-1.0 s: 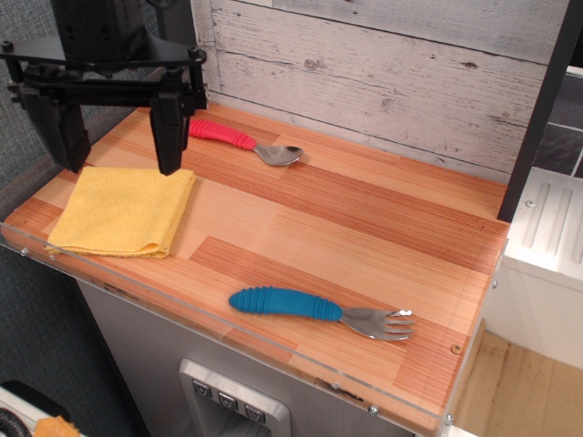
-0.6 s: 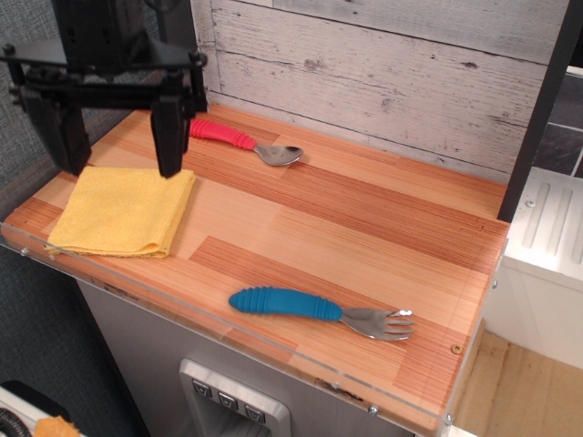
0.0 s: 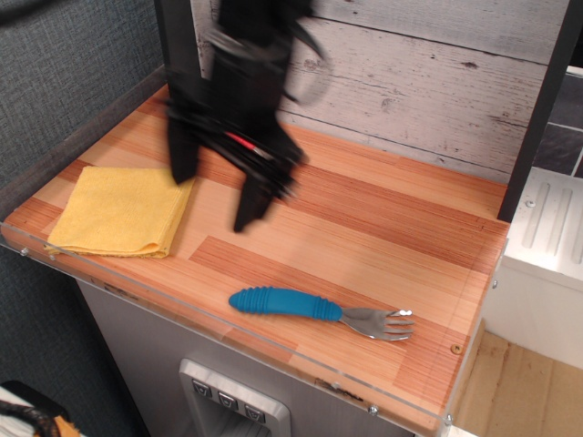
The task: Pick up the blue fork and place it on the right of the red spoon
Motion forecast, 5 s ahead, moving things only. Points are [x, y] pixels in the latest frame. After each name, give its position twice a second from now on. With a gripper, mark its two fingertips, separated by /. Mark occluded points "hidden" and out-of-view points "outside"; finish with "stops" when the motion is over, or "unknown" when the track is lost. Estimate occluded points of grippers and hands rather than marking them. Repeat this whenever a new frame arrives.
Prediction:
blue-handled fork: [321, 312] [321, 312] [321, 312] [320, 311] [320, 306] [314, 304] [294, 290] [285, 259] [294, 239] [328, 227] [369, 219]
black robot gripper: [180, 182]/[240, 230] [253, 212]/[277, 267] [299, 250]/[291, 310] [309, 275]/[298, 327] [307, 295]/[302, 324] [303, 296]/[299, 320] [283, 285]/[281, 310] [263, 262]/[277, 286] [269, 249]/[298, 269] [304, 239]/[334, 256] [349, 232]/[380, 245]

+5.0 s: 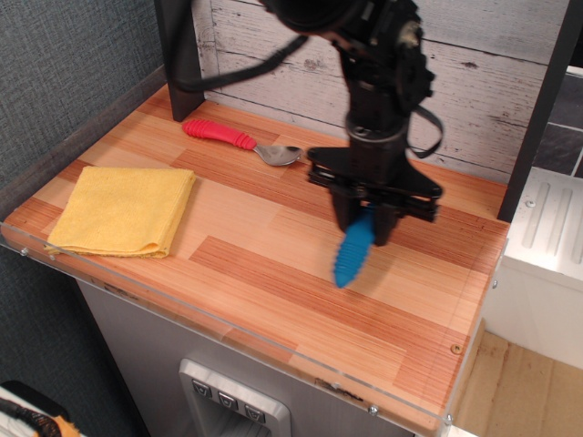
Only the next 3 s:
blue-handled fork: [369, 219] [388, 230] [390, 234] stops
black robot gripper: [349, 232]/[380, 245] [369, 242]/[400, 253] [368, 244]/[406, 255] [349, 222]/[411, 246] [334, 188]/[395, 221] [272, 186]/[332, 229] [179, 218]/[250, 259]

